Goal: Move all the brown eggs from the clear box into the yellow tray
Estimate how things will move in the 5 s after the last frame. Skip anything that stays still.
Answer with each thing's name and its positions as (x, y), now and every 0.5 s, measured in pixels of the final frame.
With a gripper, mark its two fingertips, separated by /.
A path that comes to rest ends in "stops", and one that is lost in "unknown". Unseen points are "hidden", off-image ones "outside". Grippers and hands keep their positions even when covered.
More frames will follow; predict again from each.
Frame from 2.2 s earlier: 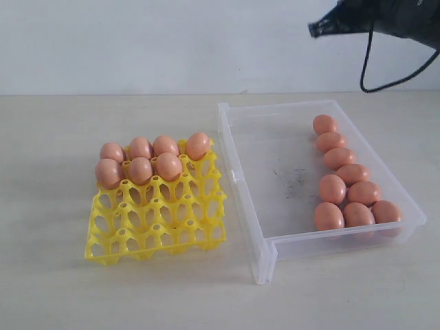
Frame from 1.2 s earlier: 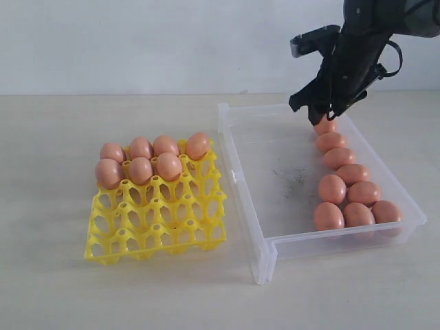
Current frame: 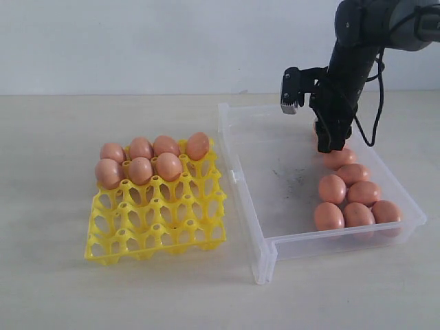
brown egg: hidden (333, 146) (298, 125) (266, 107) (229, 120) (188, 150) (189, 152) (194, 151) (197, 148) (196, 151) (203, 148)
brown egg: (324, 126) (326, 126) (328, 127) (330, 127) (330, 127) hidden hidden hidden (338, 125) (335, 123) (336, 120)
brown egg: (332, 189) (321, 187) (324, 189) (326, 191) (327, 191) (327, 190) (331, 190) (336, 190) (338, 188) (337, 185) (342, 180)
brown egg: (340, 158) (351, 167) (350, 165) (349, 164) (349, 164) (349, 164) (353, 163) (357, 162) (359, 160) (358, 154) (360, 150)
yellow egg tray: (157, 202) (157, 202) (157, 202) (157, 202) (157, 202) (157, 202) (157, 202) (157, 202) (159, 201) (164, 196) (172, 193)
clear plastic box: (313, 184) (316, 184) (315, 184) (315, 184) (315, 184) (315, 184) (320, 184) (325, 183) (327, 181) (329, 177) (332, 174)
robot's right gripper: (322, 151)/(322, 132) (341, 159)/(340, 140) (303, 148)/(309, 133) (256, 122)/(266, 114) (220, 132)/(226, 122) (181, 171)/(186, 156) (188, 171)/(193, 157) (195, 172)/(202, 158) (200, 174)/(208, 161) (196, 180)/(205, 167) (196, 174)/(211, 154)

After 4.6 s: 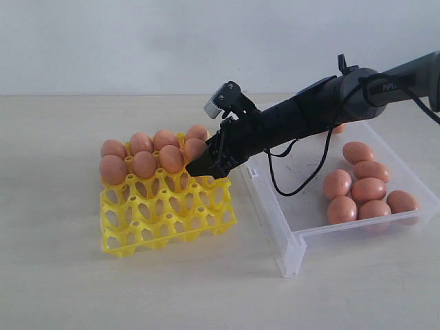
brown egg: (196, 151) (204, 147) (212, 143) (212, 144) (212, 146) (213, 147) stops
brown egg: (335, 122) (337, 120) (338, 118) (340, 117) stops
brown egg: (337, 184) (343, 179) (349, 173) (350, 171) (352, 170) (353, 168) (353, 165) (353, 163) stops
brown egg: (358, 153) (361, 149) (363, 145) (366, 145) (368, 145) stops
yellow egg tray: (165, 195) (174, 192) (184, 190) (185, 189) stops
clear plastic box: (329, 177) (333, 174) (337, 171) stops
robot's right gripper: (195, 181)/(208, 163) (196, 174)/(212, 154) (198, 173)/(214, 153) (201, 166)/(217, 145) (201, 163)/(218, 142) (204, 150)/(217, 133) (213, 142)/(218, 136) (288, 64)/(288, 64) outside (288, 48)/(288, 48) outside

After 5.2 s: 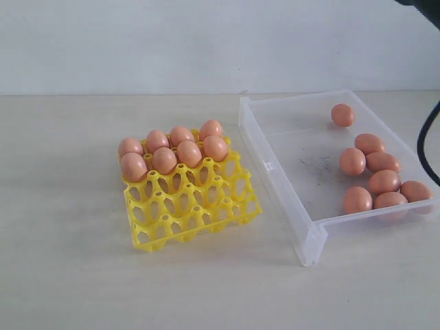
brown egg: (343, 115) (343, 115) (343, 115) (343, 115) (343, 115) (338, 115) (317, 115) (307, 120) (307, 120) (304, 115) (317, 115)
brown egg: (353, 162) (353, 162) (353, 162) (353, 162) (353, 162) (350, 161) (340, 160) stops
brown egg: (369, 144) (369, 144) (369, 144) (369, 144) (369, 144) (365, 144) (350, 141) stops
clear plastic box: (337, 169) (337, 169) (337, 169) (337, 169) (337, 169) (335, 169) (325, 171) stops
robot's right gripper: outside outside (310, 41)/(345, 25) (349, 71)/(375, 62) (323, 92)/(357, 80) (344, 114)/(371, 110) (322, 110)/(346, 104) (294, 94)/(318, 87) (296, 115)/(312, 101) (305, 124)/(313, 111) (297, 111)/(315, 98)

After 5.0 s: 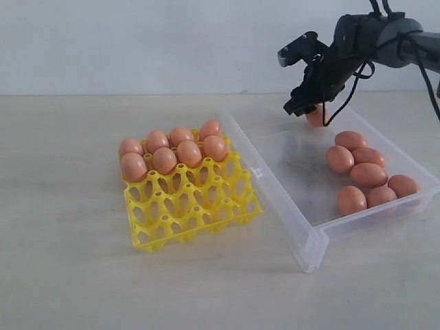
brown egg: (317, 115) (325, 118) (330, 122) (331, 124) (330, 122) (325, 117) (320, 113) (314, 112) (309, 111) (306, 108) (307, 103)
brown egg: (340, 159) (340, 159) (340, 159) (340, 159) (340, 159) (341, 158) (340, 156) (336, 154) (333, 151) (330, 149) (330, 146)
brown egg: (351, 142) (351, 142) (351, 142) (351, 142) (351, 141) (352, 140) (351, 139) (347, 136) (342, 134) (339, 131) (337, 128)
clear plastic box: (324, 171) (324, 171) (324, 171) (324, 171) (325, 170) (325, 169) (324, 167) (321, 165) (317, 162) (315, 159) (313, 157)
robot's right gripper: (297, 111)/(315, 98) (296, 113)/(319, 104) (311, 113)/(332, 100) (312, 113)/(338, 107) (316, 117)/(343, 113) (320, 119)/(341, 116) (294, 108)/(313, 106) (294, 106)/(313, 104) (293, 104)/(319, 101) (293, 110)/(312, 106) (290, 103)/(309, 100)

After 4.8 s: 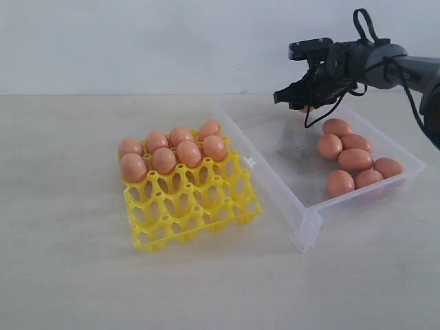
brown egg: (215, 148) (215, 148) (215, 148) hidden (215, 148) hidden (214, 147) (214, 146) (213, 142) (211, 137) (211, 133)
brown egg: (307, 103) hidden (257, 93) (185, 135) (128, 177) (130, 170) (129, 178) (130, 179) (132, 174) (133, 169) (135, 165)
yellow egg tray: (188, 189) (188, 189) (188, 189) (188, 189) (188, 189) (188, 189) (186, 188) (186, 187) (185, 181) (184, 175) (184, 170)
robot's right gripper: (292, 104)/(311, 101) (297, 84)/(318, 81) (257, 85)/(271, 79) (172, 150)/(179, 133) (109, 191)/(117, 171) (120, 181)/(134, 163) (117, 189)/(133, 174) (119, 191)/(138, 175) (129, 179)/(149, 162) (127, 148)/(149, 132) (149, 168)/(149, 168)

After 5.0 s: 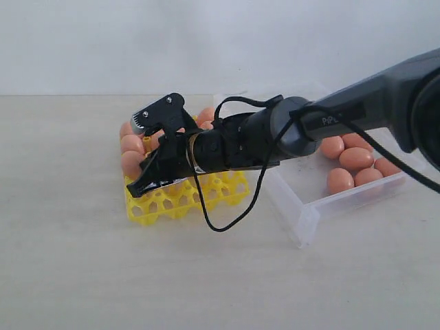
brown egg: (331, 146) (331, 146) (331, 146) (331, 146) (331, 146) (330, 143) (328, 140) (304, 120) (285, 107) hidden (255, 74)
brown egg: hidden (339, 127) (339, 127) (339, 127) (339, 127) (339, 127) (339, 127) (333, 123) (330, 121) stops
robot's right gripper: (149, 168)/(149, 168) (167, 85)/(167, 85) (264, 32)/(264, 32) (368, 19)/(368, 19) (336, 84)/(364, 80) (329, 117)/(354, 114) (317, 145)/(340, 143) (286, 121)/(304, 119) (263, 108)/(279, 101) (302, 96)/(321, 88) (277, 73)/(295, 68)

